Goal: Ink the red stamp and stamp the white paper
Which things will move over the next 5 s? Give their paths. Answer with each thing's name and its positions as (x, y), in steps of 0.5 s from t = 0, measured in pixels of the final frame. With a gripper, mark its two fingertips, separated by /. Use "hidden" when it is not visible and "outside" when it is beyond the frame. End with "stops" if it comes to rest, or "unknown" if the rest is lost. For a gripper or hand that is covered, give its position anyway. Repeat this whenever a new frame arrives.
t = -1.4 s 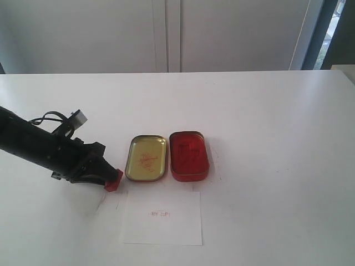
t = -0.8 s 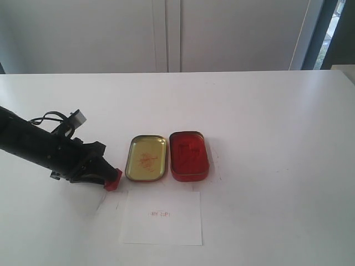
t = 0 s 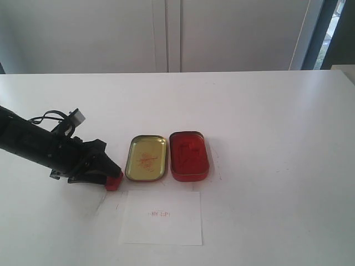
red stamp: (109, 180) (109, 180) (102, 179) stops
robot's left gripper: (106, 183)/(123, 173) (105, 184)/(122, 174) (92, 180)/(109, 170) (89, 179)/(106, 170) (85, 173)/(99, 167) (85, 155)/(86, 154) (65, 150)/(67, 149) (37, 152)/(39, 152) (32, 144)/(34, 144) (25, 135)/(27, 135) outside

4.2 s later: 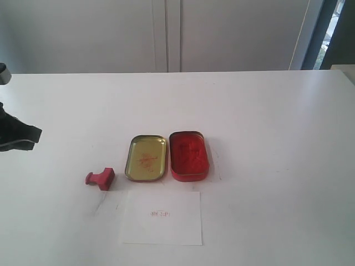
robot's left gripper: (32, 144)/(34, 144) (11, 131)/(13, 131) outside outside outside outside outside stops

